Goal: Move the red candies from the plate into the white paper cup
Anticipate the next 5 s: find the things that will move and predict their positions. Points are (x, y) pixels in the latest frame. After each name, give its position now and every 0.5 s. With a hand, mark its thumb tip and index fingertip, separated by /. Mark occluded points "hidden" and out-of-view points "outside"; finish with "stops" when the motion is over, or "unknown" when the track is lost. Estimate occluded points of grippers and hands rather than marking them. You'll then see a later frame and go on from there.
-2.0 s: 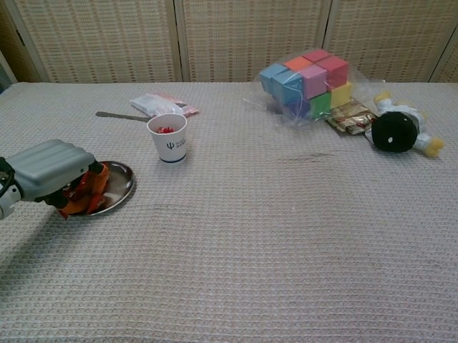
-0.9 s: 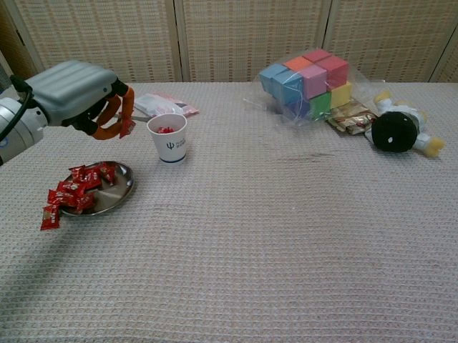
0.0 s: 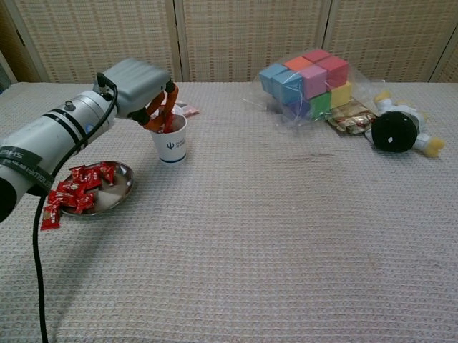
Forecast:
red wrapped candy: (51, 217) (51, 217) (51, 217) (51, 217) (51, 217) (52, 218) (60, 219) (66, 218) (70, 218) (79, 222) (81, 229)
red wrapped candy: (84, 202) (84, 202) (84, 202) (84, 202) (84, 202) (89, 202) (102, 197) stops
red wrapped candy: (62, 198) (62, 198) (62, 198) (62, 198) (62, 198) (68, 200) (77, 201) (82, 200) (83, 200) (86, 203) (88, 203)
red wrapped candy: (107, 171) (107, 171) (107, 171) (107, 171) (107, 171) (107, 171) (106, 171) (106, 171) (106, 171) (101, 169) (98, 170)
red wrapped candy: (77, 173) (77, 173) (77, 173) (77, 173) (77, 173) (77, 173) (76, 174) (76, 174) (75, 175) (71, 177) (67, 180)
robot hand: (163, 119)/(167, 114) (170, 119)/(173, 114) (143, 122)/(157, 110) (46, 193)/(73, 159) (31, 229)/(57, 179) (45, 228)/(67, 187) (54, 226)/(70, 198) (54, 225)/(66, 205) (60, 228)/(78, 200) (72, 235)/(94, 204) (80, 238)/(91, 219)

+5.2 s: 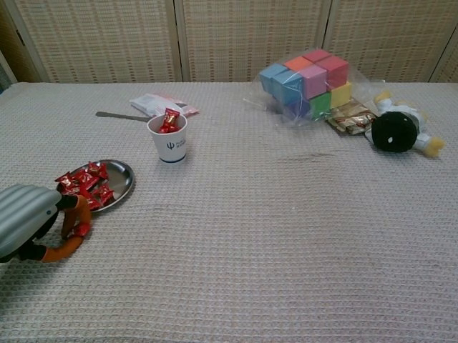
red wrapped candy: (79, 231) (75, 185) (133, 119) (161, 114) (167, 121) stops
red wrapped candy: (104, 194) (104, 194) (104, 194) (104, 194) (104, 194) (104, 194) (104, 193) (104, 193) (101, 188) (93, 191) (86, 183)
red wrapped candy: (88, 202) (87, 204) (87, 204) (87, 204) (87, 204) (87, 204) (88, 203) (89, 201) (90, 195) (88, 197) (84, 192)
robot hand: (81, 237)/(85, 225) (75, 194)/(81, 181) (133, 126)/(138, 116) (160, 121)/(167, 115) (151, 136)/(164, 123) (130, 154)/(150, 125) (100, 192)/(124, 161) (93, 204)/(117, 176) (89, 201)/(106, 186) (86, 203)/(98, 191) (82, 197)/(90, 185)

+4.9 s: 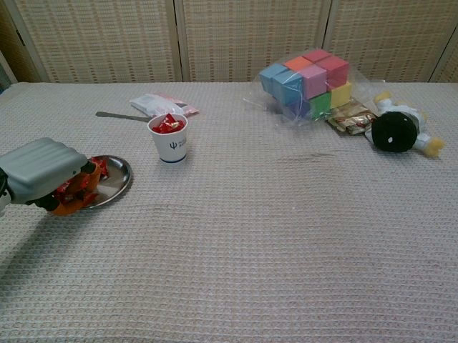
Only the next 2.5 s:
red wrapped candy: (85, 186) (97, 162) (149, 108) (177, 119) (182, 120) (181, 120)
red wrapped candy: (86, 197) (90, 168) (139, 109) (164, 120) (158, 124) (161, 124)
robot hand: (82, 202)/(90, 189) (94, 171)/(101, 159) (147, 114)/(152, 104) (172, 122)/(175, 113) (180, 121)/(194, 102) (160, 116)/(181, 81)

